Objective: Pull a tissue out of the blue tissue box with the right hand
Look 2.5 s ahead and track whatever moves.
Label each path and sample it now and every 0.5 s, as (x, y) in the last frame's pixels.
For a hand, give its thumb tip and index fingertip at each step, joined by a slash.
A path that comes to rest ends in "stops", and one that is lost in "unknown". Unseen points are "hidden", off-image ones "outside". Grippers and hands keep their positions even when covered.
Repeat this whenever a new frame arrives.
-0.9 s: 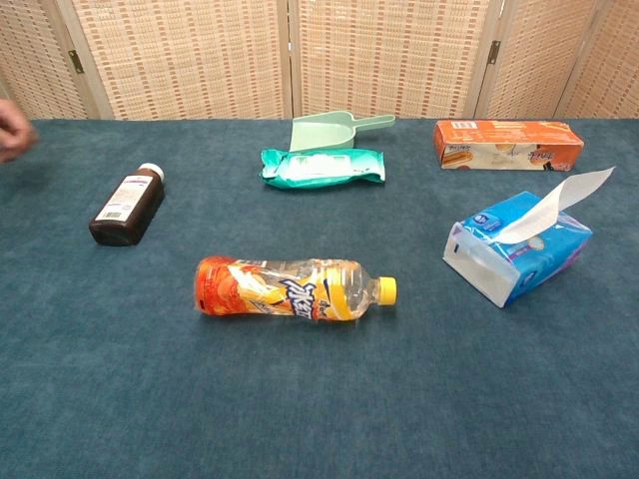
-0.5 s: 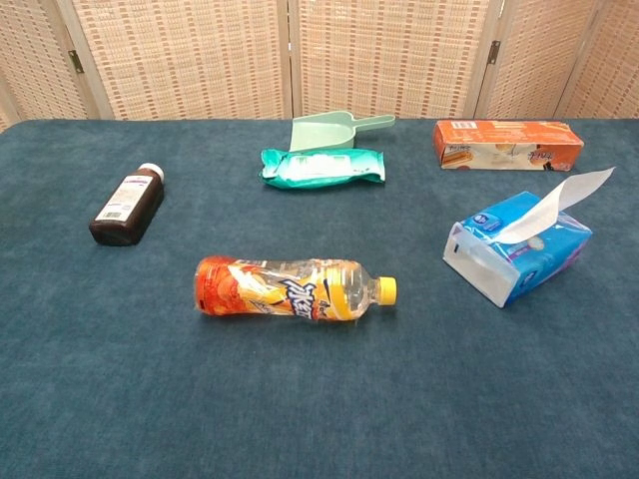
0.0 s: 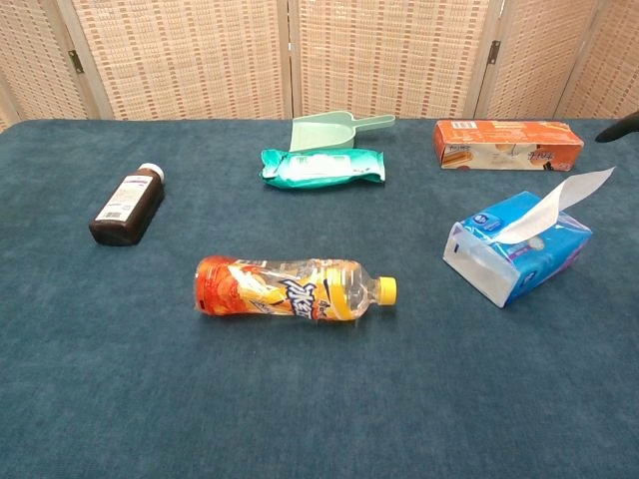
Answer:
white paper tissue: (548, 210) (548, 210) (546, 204) (582, 148) (585, 231) (607, 351)
right robot hand: (637, 188)/(597, 139) (552, 228)/(530, 187) (554, 198)/(556, 192) (623, 91)/(623, 85) outside outside

